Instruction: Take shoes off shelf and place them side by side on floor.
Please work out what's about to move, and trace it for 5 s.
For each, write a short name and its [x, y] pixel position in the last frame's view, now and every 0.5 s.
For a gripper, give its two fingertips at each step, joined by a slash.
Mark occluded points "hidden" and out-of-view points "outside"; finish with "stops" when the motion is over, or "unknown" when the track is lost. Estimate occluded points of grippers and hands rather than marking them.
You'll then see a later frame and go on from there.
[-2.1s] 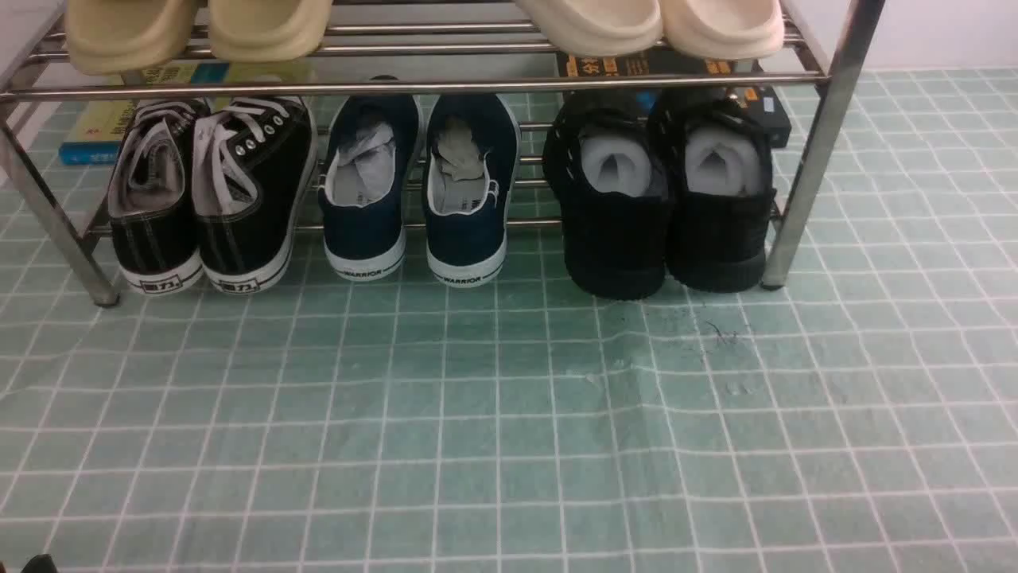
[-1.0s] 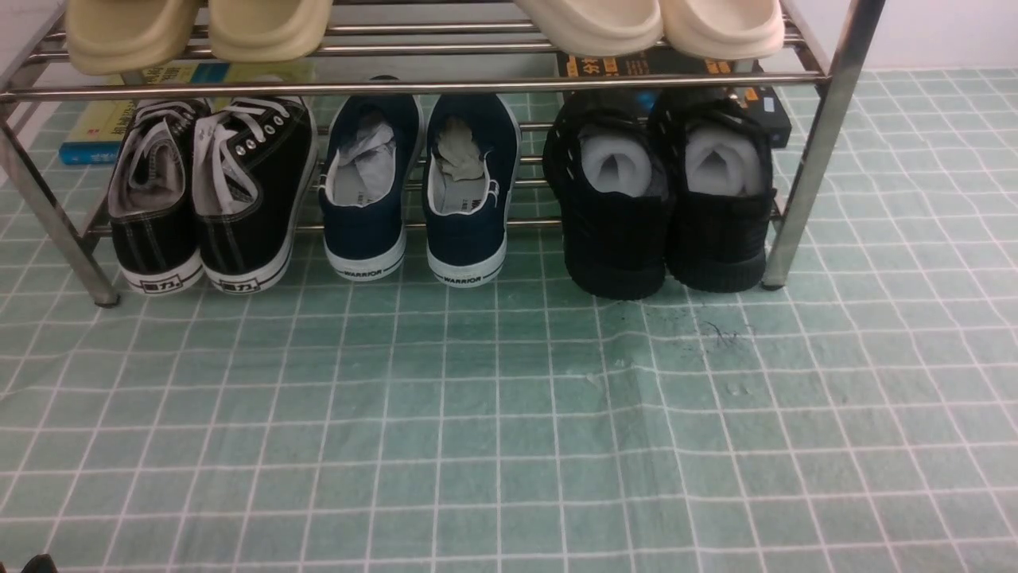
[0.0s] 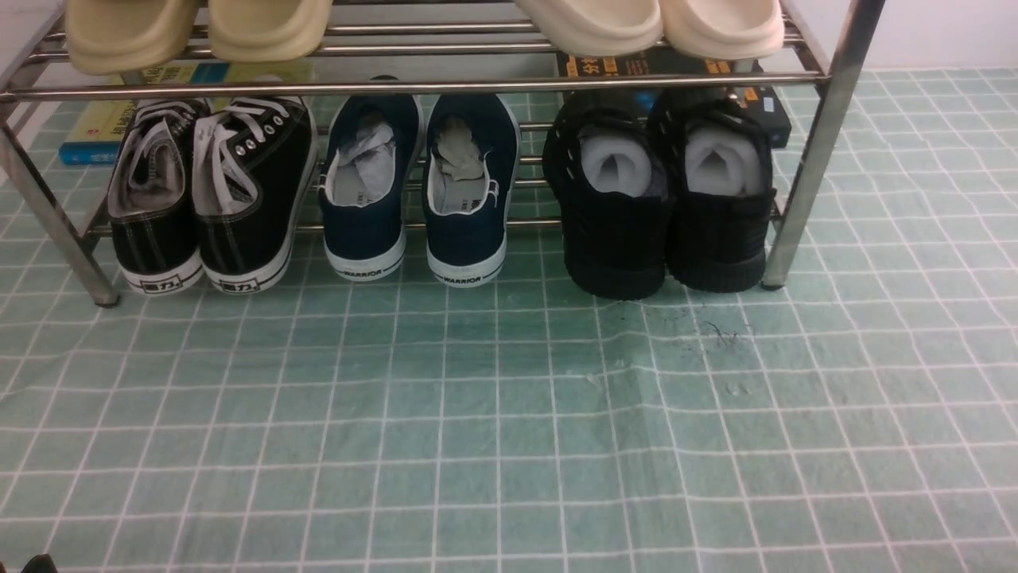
black sneaker: [611, 194] [611, 194] [611, 194] [611, 194] [611, 194] [611, 194] [596, 185] [626, 236] [675, 330] [676, 394] [644, 411]
robot's right gripper: outside outside [1010, 469]/[1011, 468] [712, 300]/[713, 300] [573, 158]/[583, 153] [580, 218]/[619, 195] [576, 199]/[577, 198] [578, 202]/[580, 200] [711, 388]/[714, 386] [652, 383]/[655, 381] [593, 436]/[622, 419]

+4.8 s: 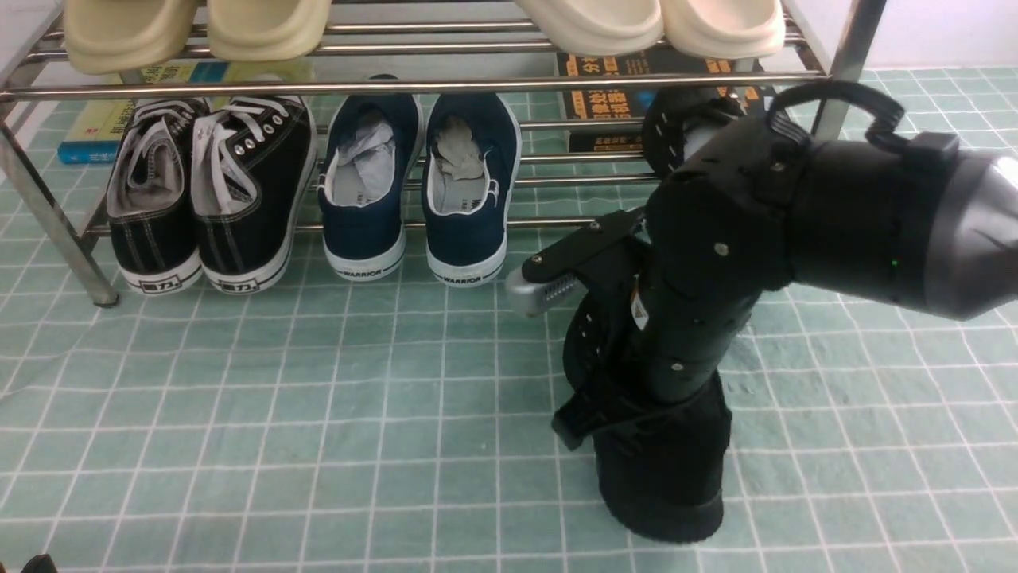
black sneaker: [714, 188] [714, 188] [714, 188] [720, 196] [726, 204] [744, 228] [811, 317] [825, 345] [812, 369] [788, 381] [771, 401]
robot's right gripper: [622, 423]/[631, 417] [614, 385]/[649, 358] [672, 195]/[677, 193] [649, 192]/[692, 175] [657, 226]/[683, 212] [734, 235]/[736, 234] [795, 333]/[798, 331] [839, 408]/[842, 405] [788, 399]/[791, 397] [761, 408]/[766, 405] [739, 425]/[768, 408]

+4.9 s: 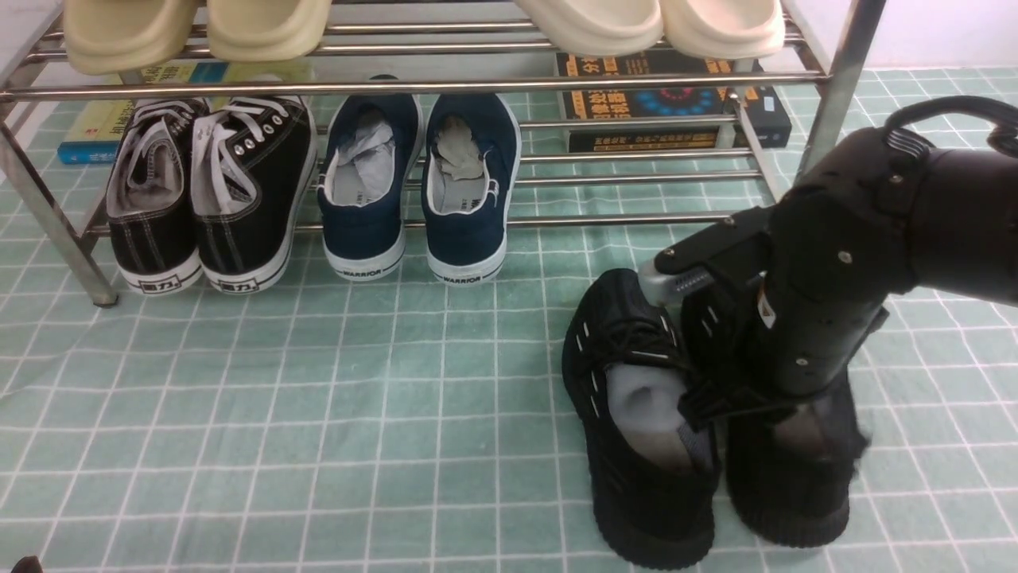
robot's right gripper: [744, 416]/[763, 405] [715, 376]/[746, 355] [934, 346]/[934, 346] [906, 491]/[907, 491] [896, 480]/[898, 479] [895, 482]/[898, 479] [918, 496]/[923, 492] outside outside outside outside

